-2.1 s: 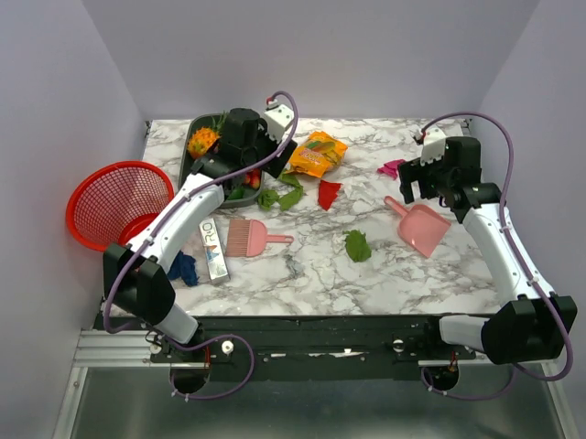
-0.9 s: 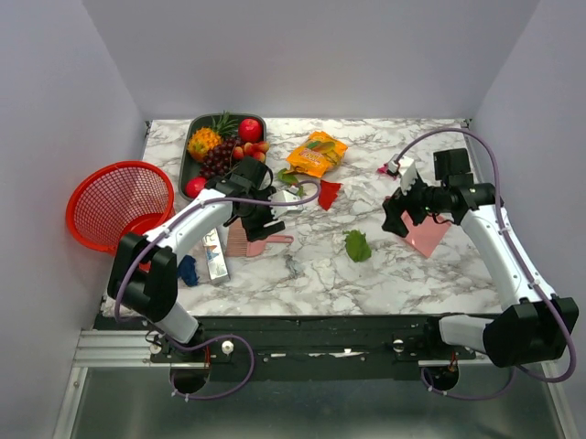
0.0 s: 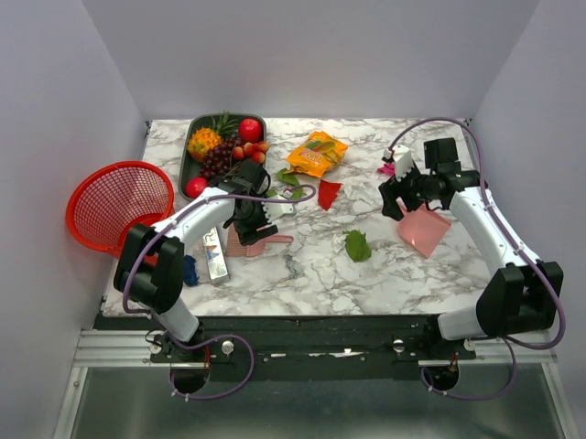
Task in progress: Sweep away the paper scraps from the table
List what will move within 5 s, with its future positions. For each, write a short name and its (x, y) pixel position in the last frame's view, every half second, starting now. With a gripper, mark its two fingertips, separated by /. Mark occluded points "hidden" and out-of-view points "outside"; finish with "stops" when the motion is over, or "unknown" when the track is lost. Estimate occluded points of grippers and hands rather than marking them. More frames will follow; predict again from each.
pink hand brush: (255, 238) (255, 238) (255, 238) (258, 236) (268, 224) (281, 207) (289, 201) (291, 198) (295, 197) (301, 197) (301, 197)
robot's left gripper: (246, 223)/(253, 244) (240, 230)/(246, 249) (234, 241)/(237, 254) (236, 249)/(236, 249) (249, 225)/(249, 225) (261, 211)/(261, 211) (274, 205)/(274, 205) (275, 200)/(275, 200) (278, 198)/(278, 198) (280, 179)/(286, 195) (291, 175)/(296, 189)
robot's right gripper: (383, 212)/(401, 195) (383, 219)/(400, 202) (382, 219)/(400, 202) (381, 220)/(400, 203) (371, 207)/(385, 184) (347, 220)/(348, 188) (323, 206)/(320, 172) (319, 207)/(316, 182) (319, 196)/(318, 193) stops

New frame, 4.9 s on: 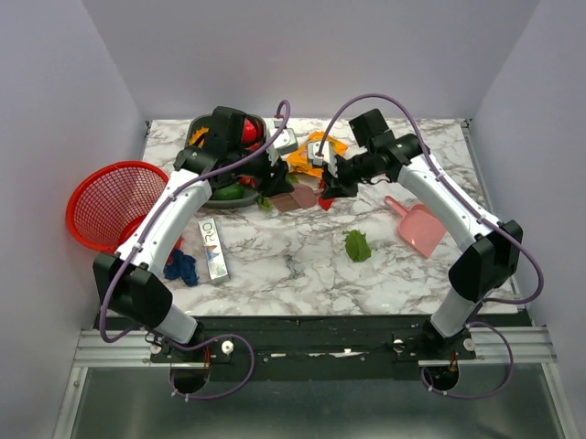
pink hand brush: (301, 197) (300, 197) (303, 186) (309, 187) (313, 178) (316, 174) (324, 172) (333, 170) (406, 190) (445, 203) (446, 214)
robot's left gripper: (289, 173)/(295, 189) (296, 185)/(297, 187) (298, 176)/(299, 178) (302, 175)/(303, 177) (308, 168)/(308, 169) (311, 162)/(311, 163) (312, 162)/(313, 163) (306, 150)/(313, 163) (330, 163)/(344, 178) (352, 180)/(367, 181) (381, 193)/(394, 193)
robot's right gripper: (321, 196)/(321, 195) (321, 195)/(321, 194) (345, 156)/(350, 138) (343, 178)/(341, 156) (336, 169)/(336, 158) (336, 167)/(335, 159) (334, 164)/(334, 160) (344, 157)/(345, 157) (442, 180)/(444, 180) (450, 199)/(452, 199) (451, 209)/(453, 209)

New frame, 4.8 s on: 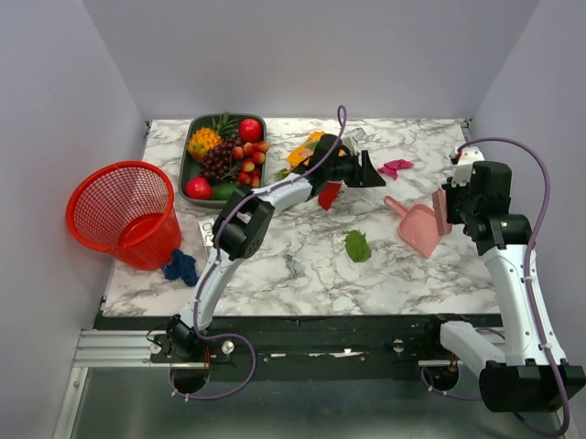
pink hand brush: (446, 210) (445, 219) (444, 223) (445, 222) (453, 170) (446, 145) (437, 149) (438, 151) (431, 158) (426, 157) (424, 154)
pink dustpan: (420, 227) (420, 227) (422, 228) (420, 230) (392, 201) (314, 214) (262, 245) (264, 254) stops
robot's left gripper: (375, 182)/(384, 182) (383, 198)/(395, 198) (389, 199)/(396, 198) (394, 199)/(395, 199) (373, 176)/(373, 176) (269, 180)/(269, 180) (217, 223)/(217, 223) (219, 218)/(246, 220) (233, 209)/(232, 236) (243, 223)/(234, 246) (241, 227)/(233, 247)
robot's right gripper: (451, 205)/(452, 205) (450, 214)/(452, 214) (447, 219)/(449, 218) (448, 220)/(450, 220) (472, 145)/(474, 145) (453, 148)/(454, 147) (447, 146)/(449, 146) (448, 149)/(449, 148) (440, 156)/(441, 155) (437, 153)/(439, 153) (435, 151)/(436, 151)

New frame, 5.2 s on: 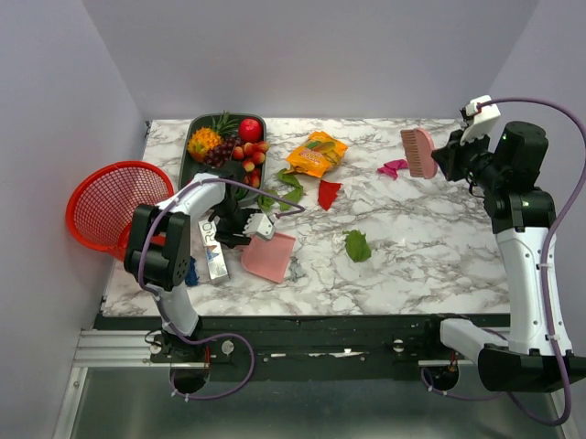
pink hand brush: (425, 154) (424, 156) (422, 158) (422, 159) (421, 160) (421, 160) (421, 160) (416, 163) (408, 168) (406, 166) (383, 193)
pink dustpan: (264, 254) (264, 251) (264, 247) (263, 242) (263, 241) (263, 240) (263, 239) (264, 236) (263, 229) (257, 236) (253, 262)
robot's left gripper: (240, 232)/(233, 248) (237, 240)/(234, 247) (236, 239)/(235, 245) (234, 238)/(238, 258) (232, 230)/(238, 248) (228, 240)/(230, 254) (229, 240)/(232, 251) (230, 245)/(232, 252) (226, 237)/(229, 244) (220, 249)/(223, 256) (212, 265)/(213, 273)
robot's right gripper: (436, 152)/(437, 151) (434, 154)/(435, 154) (433, 157)/(434, 156) (432, 158)/(434, 157) (432, 158)/(433, 157) (432, 158)/(433, 157) (431, 158)/(432, 157) (430, 158)/(432, 157) (413, 169)/(414, 168) (407, 149)/(408, 148) (391, 193)/(393, 192)

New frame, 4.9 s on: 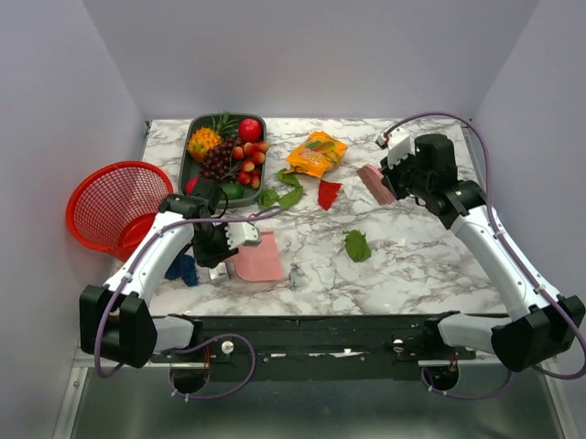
pink hand brush: (380, 182) (392, 225) (343, 252) (354, 242) (370, 226) (380, 220) (375, 223) (372, 229) (367, 235) (364, 237) (361, 226)
pink dustpan: (253, 256) (254, 277) (289, 270) (305, 261) (315, 248) (303, 212) (284, 184) (242, 171) (178, 163) (104, 176) (106, 199)
green paper scrap: (357, 245) (357, 245) (322, 267) (324, 263) (325, 253) (312, 218) (290, 187) (251, 174) (187, 166) (126, 180) (154, 207)
grey paper scrap: (296, 276) (296, 276) (297, 278) (302, 266) (304, 253) (291, 219) (266, 191) (226, 179) (167, 176) (110, 187) hidden
white paper scrap: (321, 272) (321, 272) (309, 282) (308, 271) (307, 260) (295, 227) (275, 200) (235, 188) (177, 181) (115, 195) (143, 219)
robot's left gripper: (214, 259)/(215, 267) (218, 268)/(217, 276) (250, 268)/(250, 276) (274, 261)/(275, 269) (277, 257)/(279, 265) (264, 228)/(266, 235) (240, 208)/(244, 215) (196, 197)/(201, 205) (133, 202)/(142, 208) (65, 218)/(76, 224) (57, 208)/(59, 219)
robot's right gripper: (384, 180)/(386, 179) (393, 219)/(394, 218) (350, 240)/(351, 239) (357, 231)/(358, 231) (379, 215)/(381, 215) (387, 209)/(389, 209) (383, 213)/(384, 213) (380, 219)/(381, 218) (376, 224)/(377, 224) (374, 225)/(375, 225) (371, 214)/(372, 214)

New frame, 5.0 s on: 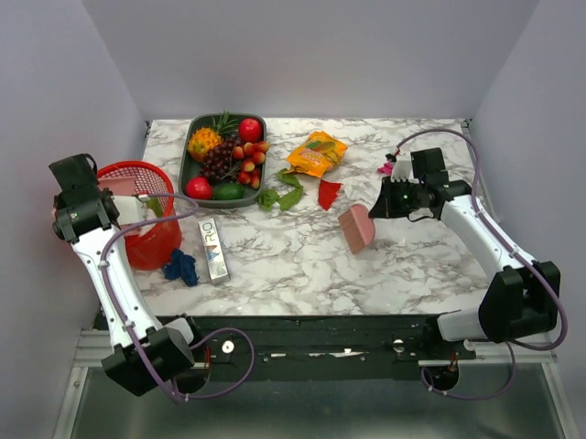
pink hand brush: (361, 226) (355, 215) (277, 209) (244, 226) (211, 244) (183, 260) (209, 276) (254, 275) (287, 255) (300, 232) (322, 211)
pink dustpan: (106, 199) (77, 168) (91, 103) (96, 108) (101, 113) (107, 117) (116, 124) (126, 124) (135, 110) (170, 128) (218, 169)
green paper scrap: (154, 207) (152, 219) (152, 219) (152, 219) (152, 219) (152, 219) (152, 219) (152, 219) (152, 219) hidden hidden
white paper scrap: (143, 219) (133, 230) (133, 230) (133, 230) (133, 230) (133, 230) (133, 230) (133, 230) (133, 230) hidden hidden
blue paper scrap: (181, 267) (181, 267) (181, 267) (181, 267) (181, 267) (182, 268) (200, 276) (228, 284) (288, 262) (318, 247) (337, 236)
robot's left gripper: (57, 209)/(59, 220) (30, 176)/(33, 188) (57, 157)/(71, 162) (96, 178)/(109, 178) (90, 175)/(103, 176) (92, 178)/(105, 180) (102, 182)/(115, 184) (114, 178)/(126, 180) (126, 165)/(138, 167) (142, 159)/(153, 161) (185, 174)/(194, 179)
robot's right gripper: (371, 214)/(372, 214) (365, 204)/(366, 203) (288, 194)/(288, 194) (222, 231)/(222, 230) (198, 242)/(197, 240) (192, 252)/(191, 251) (215, 267)/(214, 266) (254, 273)/(254, 272) (313, 250)/(313, 249) (283, 238)/(283, 237) (340, 211)/(341, 211)

